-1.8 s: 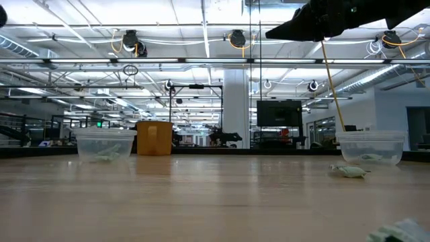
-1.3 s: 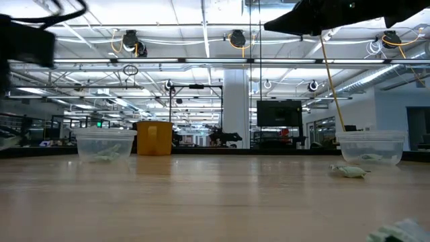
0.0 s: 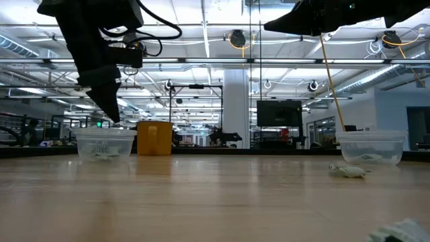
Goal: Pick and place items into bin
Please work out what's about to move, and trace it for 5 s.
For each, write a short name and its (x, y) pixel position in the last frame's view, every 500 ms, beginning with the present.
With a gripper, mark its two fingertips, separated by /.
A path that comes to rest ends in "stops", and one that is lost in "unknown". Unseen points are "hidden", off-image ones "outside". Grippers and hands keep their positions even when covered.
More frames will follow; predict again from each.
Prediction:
white printed sachet: (349, 171) (349, 171) (349, 171) (349, 171) (347, 171) (332, 161) (320, 132) (341, 109) (361, 121) (368, 136) (368, 145)
robot's left gripper: (119, 122)/(119, 122) (153, 106)/(154, 106) (169, 94)/(170, 94) (173, 90)/(174, 90) stops
robot's right gripper: (270, 29)/(270, 29) (272, 32)/(271, 32) (290, 22)/(288, 22) (323, 67)/(313, 69) (351, 148)/(326, 148) (336, 154)/(326, 154) (304, 111)/(303, 111) (345, 99)/(345, 99) (359, 116)/(359, 116) (357, 126)/(357, 127) (357, 133)/(358, 133)

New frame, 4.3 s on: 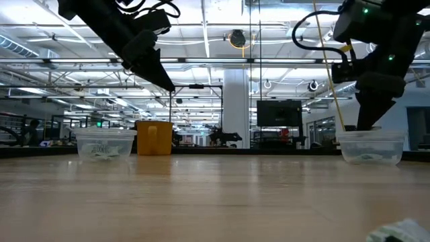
white printed sachet: (368, 132) (368, 141) (368, 150) (368, 155) (368, 155) (368, 155) (368, 155) hidden hidden hidden hidden
white printed sachet: (402, 235) (402, 235) (402, 235) (402, 235) (402, 235) (402, 235) (402, 235) (402, 235) (402, 235) (312, 179) (223, 124)
robot's left gripper: (175, 89)/(176, 89) (175, 89)/(176, 89) (175, 89)/(176, 88) (192, 62)/(192, 60) (205, 28)/(203, 23) (257, 28)/(257, 9) (329, 61)/outside (385, 171)/outside (370, 230)/(429, 208) outside (177, 100)/(176, 100)
robot's right gripper: (363, 124)/(364, 124) (359, 135)/(360, 135) (351, 116)/(352, 118) (316, 57)/(315, 63) (296, 47)/(294, 53) (293, 57)/(291, 62) (293, 56)/(291, 61) (287, 46)/(285, 50) (285, 43)/(283, 47) stops

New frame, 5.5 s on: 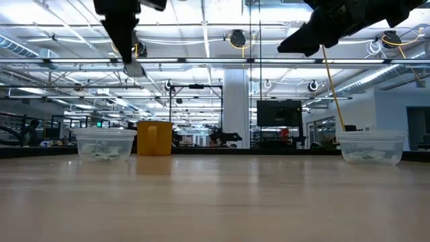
white printed sachet: (134, 69) (102, 136) (112, 146) stops
robot's left gripper: (128, 62)/(128, 63) (102, 129)/(102, 129) (112, 134)/(111, 136) (113, 128)/(112, 130) (162, 72)/(163, 72) (168, 70)/(169, 71) (180, 68)/(182, 69) (183, 68)/(185, 69) stops
robot's right gripper: (286, 44)/(283, 48) (288, 48)/(286, 52) (288, 48)/(286, 53) (288, 47)/(285, 52) (318, 46)/(313, 53) outside outside outside outside outside outside

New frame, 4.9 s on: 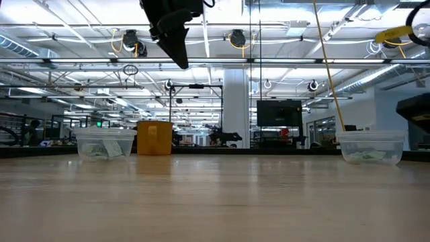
white printed sachet: hidden (384, 116) (377, 132) (371, 145) (374, 152) stops
robot's left gripper: (185, 68)/(187, 68) (186, 67)/(188, 68) (186, 67)/(188, 68) (186, 67)/(188, 68) (186, 67)/(188, 68) (154, 61)/(156, 61) (104, 13)/(107, 10) (94, 39)/(95, 35) (81, 20)/(78, 12) (80, 0)/outside (99, 17)/(93, 10)
robot's right gripper: outside (373, 94)/(373, 94) (362, 110)/(362, 110) (370, 126)/(370, 126) (341, 91)/(339, 91) (312, 38)/(311, 40) (342, 22)/(341, 26) (345, 28)/(343, 32) (344, 22)/(341, 28) (345, 30)/(342, 36) (344, 41)/(341, 46)

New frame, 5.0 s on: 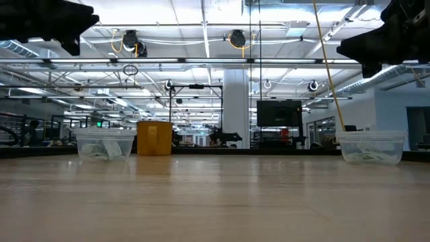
robot's left gripper: (99, 17)/(93, 10) (104, 36)/(99, 29) (105, 48)/(100, 42) (105, 59)/(100, 54) stops
robot's right gripper: (344, 41)/(341, 46) (342, 49)/(339, 54) (342, 52)/(339, 57) (345, 64)/(341, 68) (344, 62)/(340, 65) stops

